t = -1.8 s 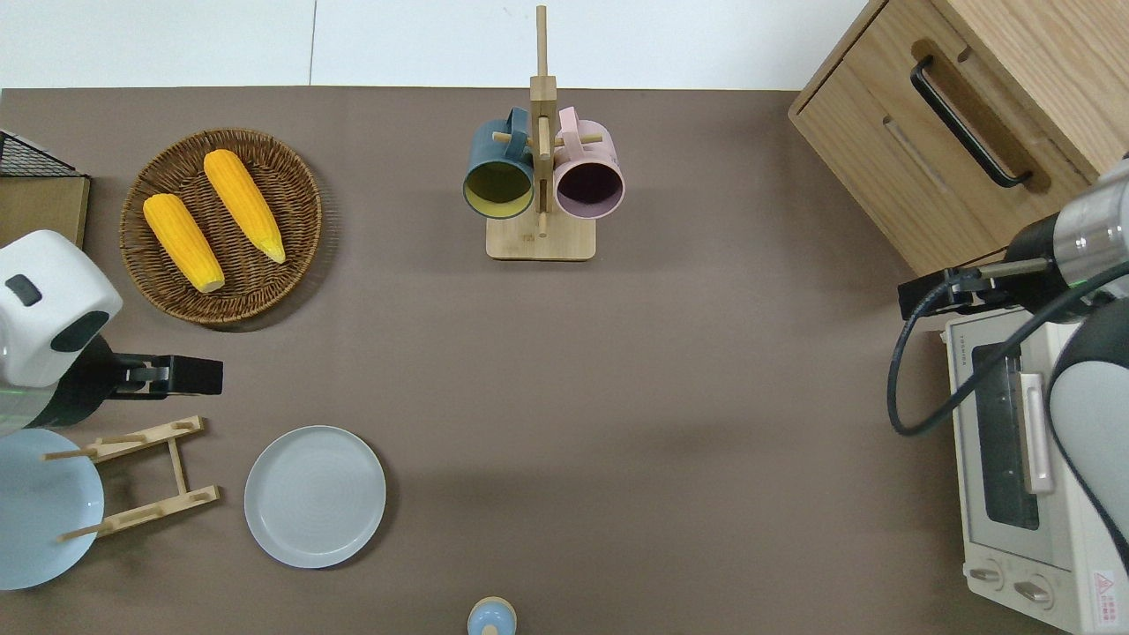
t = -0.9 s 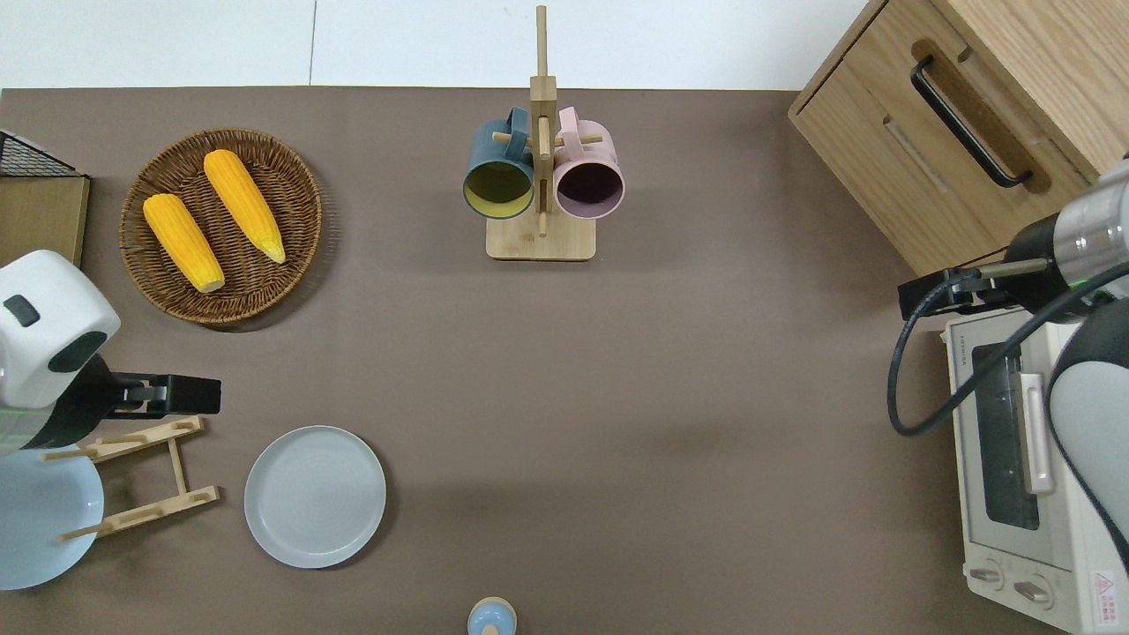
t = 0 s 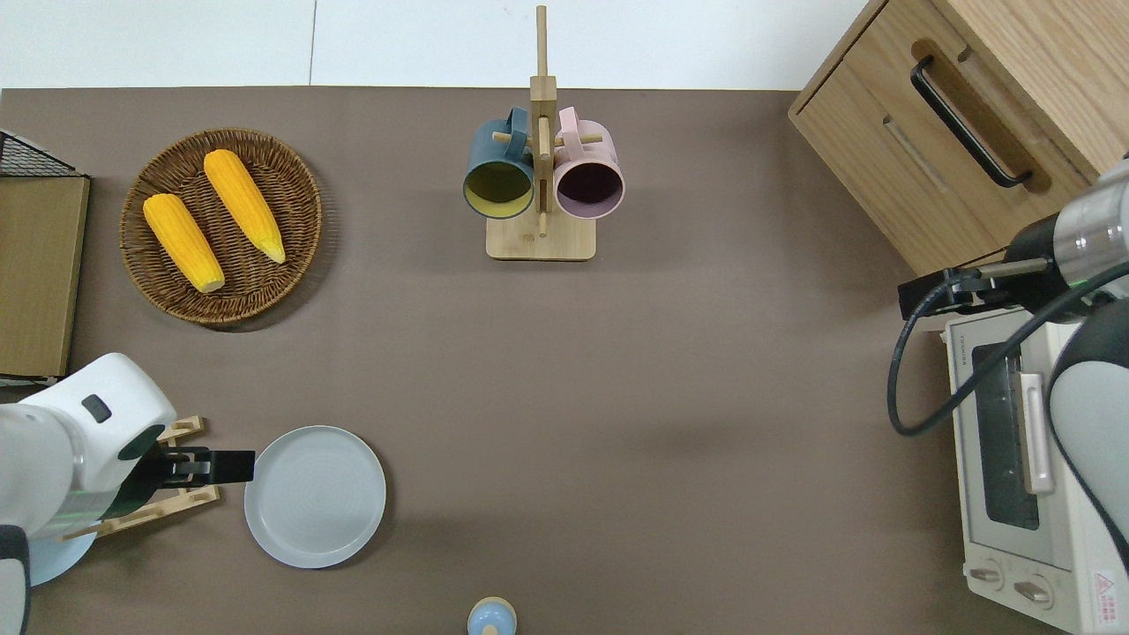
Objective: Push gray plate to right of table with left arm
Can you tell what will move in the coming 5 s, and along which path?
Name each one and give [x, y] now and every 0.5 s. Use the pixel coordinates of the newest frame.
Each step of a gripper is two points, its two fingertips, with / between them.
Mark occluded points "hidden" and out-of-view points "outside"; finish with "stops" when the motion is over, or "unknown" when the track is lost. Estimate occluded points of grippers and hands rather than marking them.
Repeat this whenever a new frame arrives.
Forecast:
gray plate: [316, 497] [316, 497] [316, 497] [316, 497] [316, 497] [316, 497] [316, 497] [314, 497] [321, 486] [356, 477] [401, 470]
robot's left gripper: [243, 466]/[157, 468] [268, 483]/[190, 486] [278, 485]/[204, 488] [269, 484]/[197, 488] [282, 484]/[215, 487] [277, 479]/[213, 481] [280, 479]/[218, 480] [267, 476]/[252, 476] [263, 475]/[259, 475] [284, 471]/[283, 471] [333, 469]/[332, 469]

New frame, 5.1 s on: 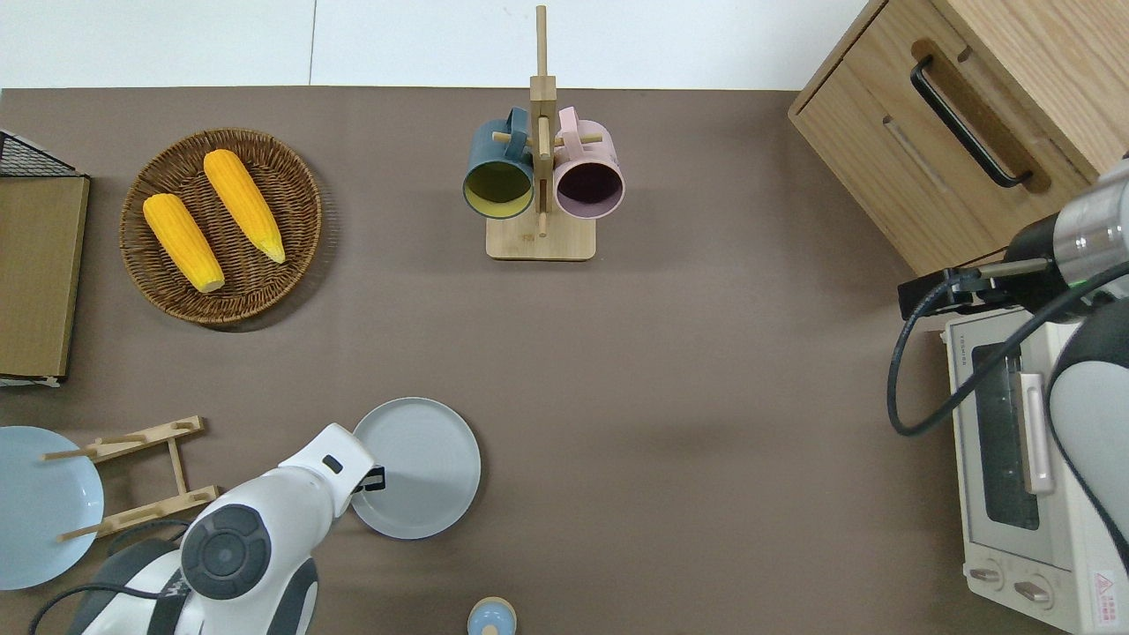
gray plate: [413, 467] [514, 483] [610, 498] [671, 510] [711, 501] stops
robot's left gripper: [352, 469]/[351, 470] [454, 478]/[453, 478] [548, 506]/[547, 506] [609, 523]/[608, 523] [651, 510]/[650, 510] [653, 508]/[651, 508] [676, 496]/[631, 507] [680, 490]/[618, 505] [670, 467]/[609, 486] [653, 427]/[591, 451] [626, 411]/[564, 435]

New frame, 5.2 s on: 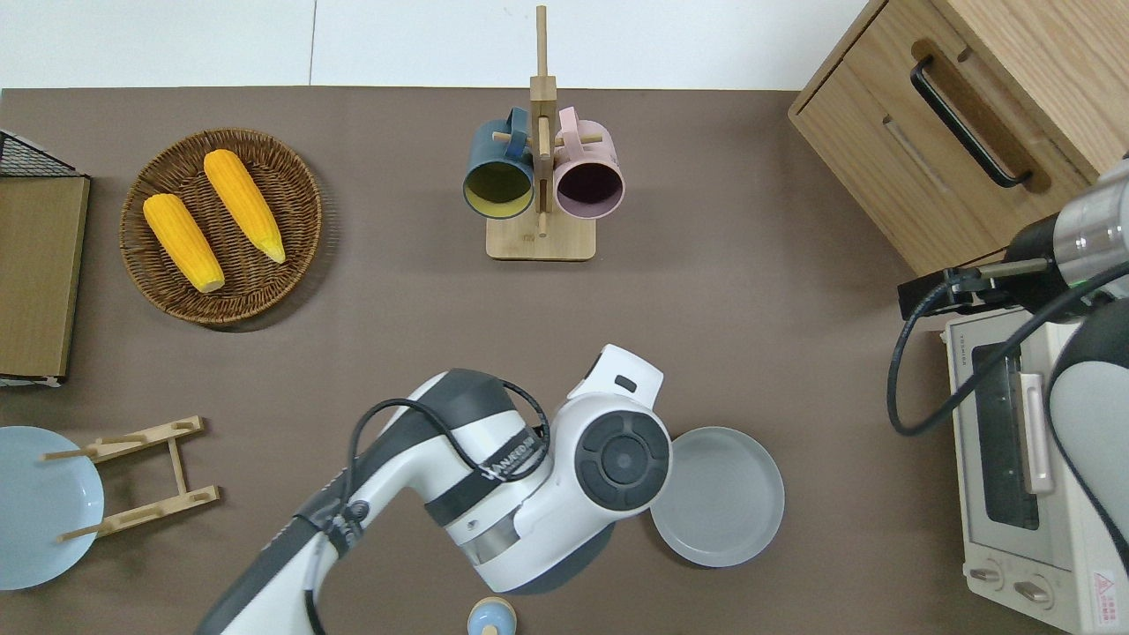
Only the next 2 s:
robot's left gripper: [603, 416]/[537, 435] [530, 419]/[454, 432] [424, 399]/[342, 407] [293, 408]/[203, 411] [207, 407]/[117, 413]

